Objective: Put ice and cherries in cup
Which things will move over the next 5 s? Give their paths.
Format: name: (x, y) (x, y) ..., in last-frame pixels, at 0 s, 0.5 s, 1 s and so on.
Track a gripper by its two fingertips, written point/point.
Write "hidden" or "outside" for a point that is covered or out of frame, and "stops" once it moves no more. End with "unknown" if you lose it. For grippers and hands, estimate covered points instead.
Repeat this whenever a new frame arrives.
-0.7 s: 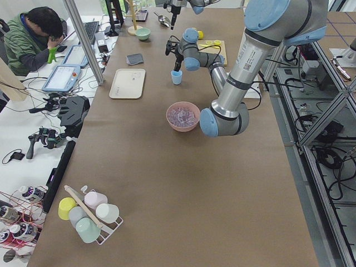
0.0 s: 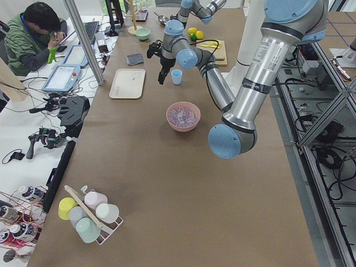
dark cherries: hidden hidden (180, 45) (179, 44) (178, 43) (176, 44) (171, 47) (170, 52) (171, 58) (172, 64) (173, 68)
robot's left gripper: (161, 84)/(167, 73) (152, 107)/(161, 95) (153, 113)/(161, 100) (152, 115)/(161, 103) (152, 116)/(161, 104) (148, 132)/(154, 118) (151, 159)/(154, 142) (157, 176)/(158, 157) (161, 179)/(160, 160) (162, 181)/(161, 162) (162, 183)/(160, 163)
robot's right gripper: (177, 43)/(178, 37) (180, 47)/(180, 41) (180, 46)/(178, 40) (179, 43)/(178, 40) (178, 42)/(178, 41) (174, 41)/(174, 41) (168, 43)/(168, 43) (170, 51)/(170, 51) (172, 60)/(172, 60) (172, 64)/(172, 64) (173, 67)/(173, 67)

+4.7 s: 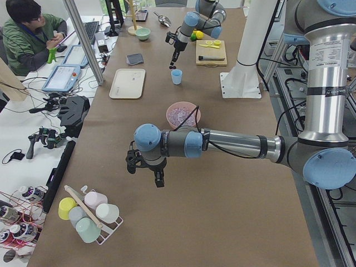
robot's left gripper: (162, 182)/(161, 163) (161, 182)/(160, 163) (161, 182)/(160, 162) (160, 181)/(160, 162) (161, 183)/(160, 163) (161, 186)/(160, 167) (163, 194)/(164, 173) (162, 192)/(164, 172) (162, 190)/(163, 170) (162, 187)/(164, 167) (165, 189)/(166, 168)
robot's right gripper: (172, 65)/(172, 65) (175, 68)/(175, 68) (175, 69)/(175, 69) (175, 70)/(176, 67) (172, 67)/(173, 59) (163, 43)/(162, 35) (164, 17)/(162, 10) (176, 5)/outside (181, 1)/outside (181, 1)/outside outside

